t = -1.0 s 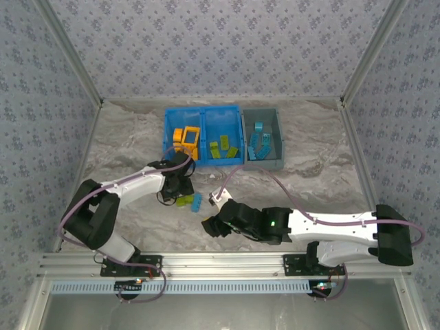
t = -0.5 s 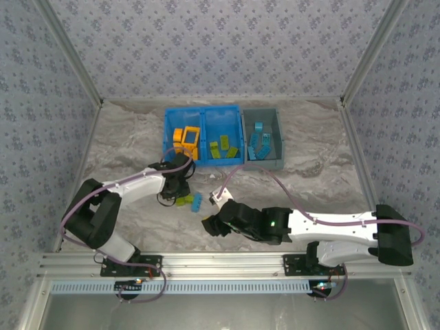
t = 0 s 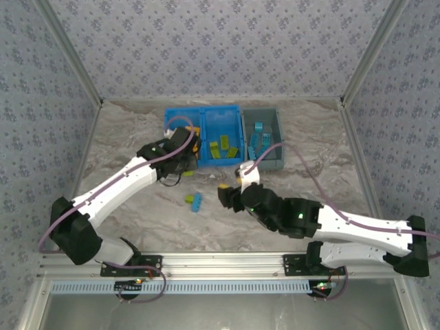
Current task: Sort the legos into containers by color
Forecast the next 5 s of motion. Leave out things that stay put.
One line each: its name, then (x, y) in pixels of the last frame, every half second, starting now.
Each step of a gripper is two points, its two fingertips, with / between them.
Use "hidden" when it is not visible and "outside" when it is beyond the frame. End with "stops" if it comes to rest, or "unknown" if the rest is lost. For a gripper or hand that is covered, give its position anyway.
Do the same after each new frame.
long green lego brick: (188, 169) (207, 155) (227, 141) (232, 137) stops
robot's left gripper: (183, 163)/(190, 161) (220, 135)/(227, 135) (224, 131)/(232, 129) (218, 134)/(231, 132) (183, 144)/(200, 142) (154, 190)/(170, 188) (147, 205)/(163, 202) (147, 212)/(162, 208) (181, 194)/(195, 189) (207, 176)/(221, 175) (221, 166)/(237, 168)
robot's right gripper: (221, 186)/(237, 180) (236, 158)/(255, 156) (227, 159)/(245, 155) (225, 164)/(243, 160) (195, 208)/(214, 198) (192, 211)/(209, 209) (195, 205)/(207, 204) (207, 205)/(213, 205) (260, 161)/(266, 162) (269, 146)/(275, 146) (271, 147)/(276, 147)

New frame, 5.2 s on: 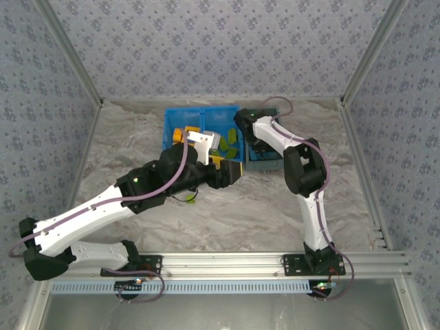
small green lego brick: (190, 199) (190, 199) (190, 199) hidden hidden hidden hidden hidden (222, 134) stops
robot's left gripper: (224, 161)/(240, 165) (215, 167)/(232, 170) (176, 192)/(199, 189) (183, 200)/(199, 199) (188, 200)/(195, 200) (216, 147)/(224, 147) (218, 126)/(225, 125) (219, 128)/(226, 128) (217, 126)/(231, 125) (145, 141)/(172, 133) (113, 189)/(140, 183)
robot's right gripper: (271, 149)/(277, 148) (261, 138)/(271, 138) (233, 179)/(250, 174) (205, 227)/(219, 214) (203, 223)/(217, 211) (229, 166)/(247, 160) (240, 142)/(258, 140) (240, 140)/(258, 140) (245, 143)/(265, 143) (292, 138)/(322, 146) (303, 172)/(328, 178)

